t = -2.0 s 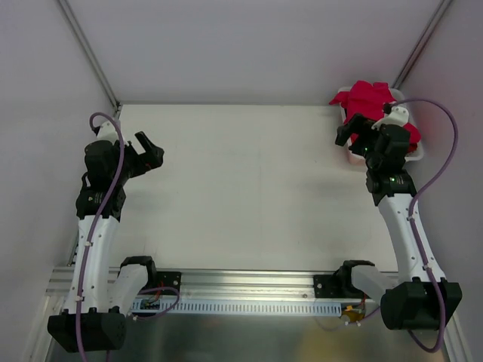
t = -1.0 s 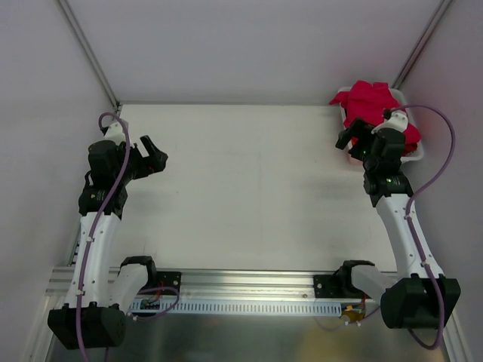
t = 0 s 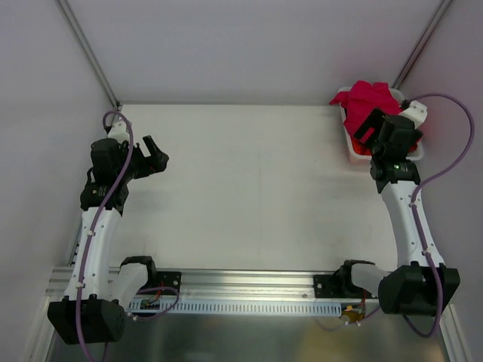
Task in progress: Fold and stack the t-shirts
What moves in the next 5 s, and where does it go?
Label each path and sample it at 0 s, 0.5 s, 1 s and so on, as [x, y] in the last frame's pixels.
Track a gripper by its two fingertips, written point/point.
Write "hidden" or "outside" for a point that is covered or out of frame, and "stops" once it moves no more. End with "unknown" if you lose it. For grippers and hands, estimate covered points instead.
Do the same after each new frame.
magenta t-shirt: [374, 115] [374, 115] [374, 115] [374, 115] [374, 115] [374, 115] [373, 115] [373, 113] [376, 109] [382, 99] [384, 80]
robot's right gripper: [365, 127]/[391, 142] [386, 107]/[413, 119] [376, 105]/[400, 116] [371, 110]/[395, 120] [372, 111]/[392, 119] [374, 112]/[390, 119] [378, 118]/[378, 118] [380, 113]/[380, 113] [387, 105]/[387, 105] [401, 83]/[401, 83] [440, 16]/[440, 16]

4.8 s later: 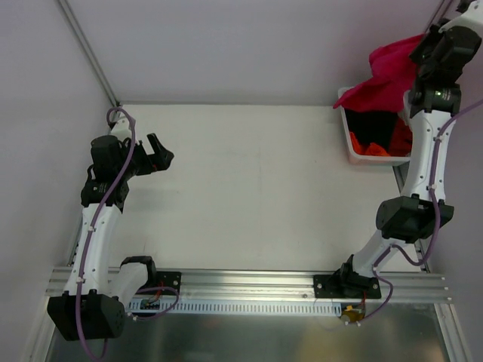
magenta t-shirt: [387, 79] [379, 80] [362, 86] [327, 95] [265, 136] [229, 165] [231, 175] [232, 182] stops
robot's left gripper: [147, 157]/[172, 153] [148, 156]/[173, 152] [149, 154]/[174, 151] [149, 154]/[173, 151] [138, 155]/[164, 148] [131, 165]/[158, 156] [137, 169]/[163, 162] [140, 170]/[166, 163] [144, 170]/[169, 163] [146, 163]/[170, 157] [154, 167]/[175, 161]
robot's right gripper: [427, 37]/[427, 37] [425, 13]/[425, 13] [404, 20]/[404, 20] [336, 40]/[336, 40] [250, 86]/[250, 86] [241, 168]/[241, 168] [231, 159]/[251, 150] [235, 161]/[256, 152] [238, 157]/[260, 147] [247, 143]/[272, 131] [238, 159]/[261, 150]

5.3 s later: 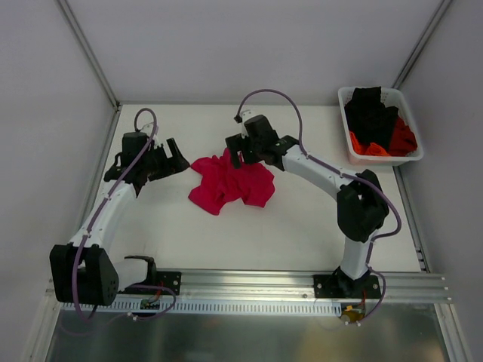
magenta t-shirt: [232, 182] [232, 182] [232, 182] [232, 182] [232, 182] [233, 175] [237, 173] [240, 155] [243, 141] [247, 143] [241, 169]
robot's left gripper: [168, 170]/[188, 163] [181, 172]/[198, 163] [182, 169]/[198, 160] [159, 179]/[176, 168] [163, 194]/[179, 181] [181, 197]/[195, 185] [193, 191]/[204, 182] [184, 153]/[185, 152] [144, 95]/[146, 95] [127, 117]/[129, 117] [153, 184]/[154, 184]
robot's right gripper: [232, 162]/[253, 154] [233, 168]/[250, 161] [216, 177]/[229, 162] [216, 197]/[224, 181] [224, 189]/[225, 188] [240, 152]/[240, 152] [258, 148]/[258, 148] [279, 113]/[279, 113] [330, 99]/[330, 99] [330, 110]/[330, 110] [296, 123]/[296, 123]

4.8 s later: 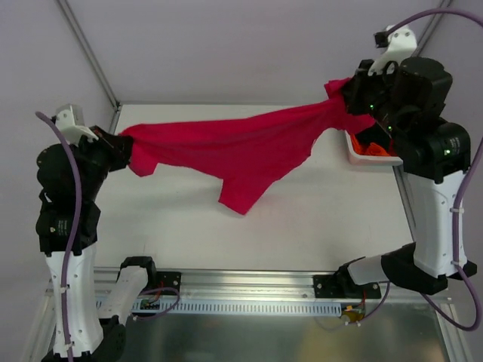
magenta t-shirt: [249, 146] [229, 204] [222, 211] [226, 208] [231, 202] [241, 180] [241, 192] [244, 201] stops
robot's left gripper: [130, 136]/[131, 136] [144, 198]/[169, 189] [178, 181]/[201, 181] [212, 185]/[229, 193] [232, 193]/[238, 196] [212, 150]/[212, 150] [196, 191]/[220, 200] [169, 181]/[196, 179] [177, 178]/[204, 176] [178, 180]/[204, 179] [179, 185]/[205, 184]
robot's right gripper: [341, 87]/[341, 87] [261, 177]/[261, 177] [287, 202]/[287, 202] [280, 177]/[280, 177] [292, 177]/[292, 177] [287, 153]/[287, 153] [279, 155]/[279, 155] [268, 194]/[293, 190] [279, 191]/[303, 193] [268, 188]/[282, 185] [262, 186]/[275, 181]

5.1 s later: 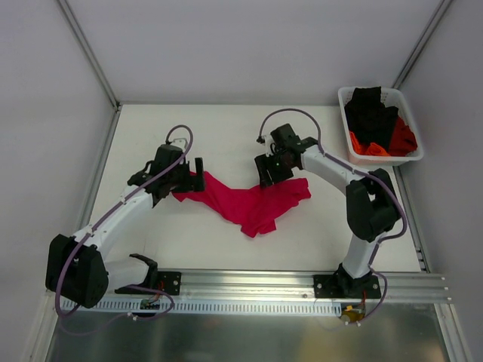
magenta t-shirt: [246, 202] [246, 202] [251, 178] stops
robot's left gripper: [179, 185]/[205, 184] [179, 185]/[204, 184] [186, 177]/[211, 179] [208, 170]/[231, 173] [207, 165]/[229, 167] [203, 164]/[223, 160] [209, 167]/[223, 156] [215, 163]/[215, 162] stops
robot's right gripper: [262, 187]/[274, 183] [273, 189]/[273, 189] [275, 148]/[275, 148] [271, 167]/[271, 167] [280, 163]/[280, 163] [279, 165]/[279, 165] [279, 166]/[279, 166] [277, 166]/[281, 166] [277, 165]/[289, 164] [276, 172]/[284, 170] [280, 165]/[280, 165]

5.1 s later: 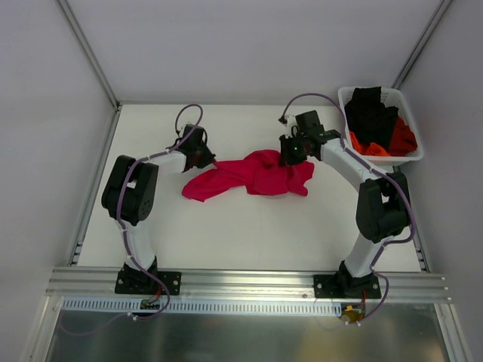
magenta t-shirt: [253, 175] [251, 145] [249, 105] [220, 109] [226, 112] [228, 125] [230, 139] [235, 136] [239, 124] [242, 135] [257, 153]
robot's left gripper: [213, 159]/[214, 159] [152, 93]/[153, 93] [92, 72]/[93, 72] [83, 61]/[84, 60] [82, 60]/[83, 59] [63, 51]/[64, 51] [64, 70]/[65, 69] [73, 88]/[74, 88] [69, 90]/[71, 89] [61, 89]/[62, 89] [33, 105]/[35, 104]
robot's right gripper: [280, 165]/[280, 165] [320, 70]/[320, 70] [371, 26]/[371, 26] [361, 21]/[361, 21] [364, 25]/[364, 25] [398, 16]/[398, 16] [414, 27]/[414, 27] [383, 35]/[383, 35] [386, 31]/[386, 31] [408, 35]/[408, 35] [455, 62]/[455, 62]

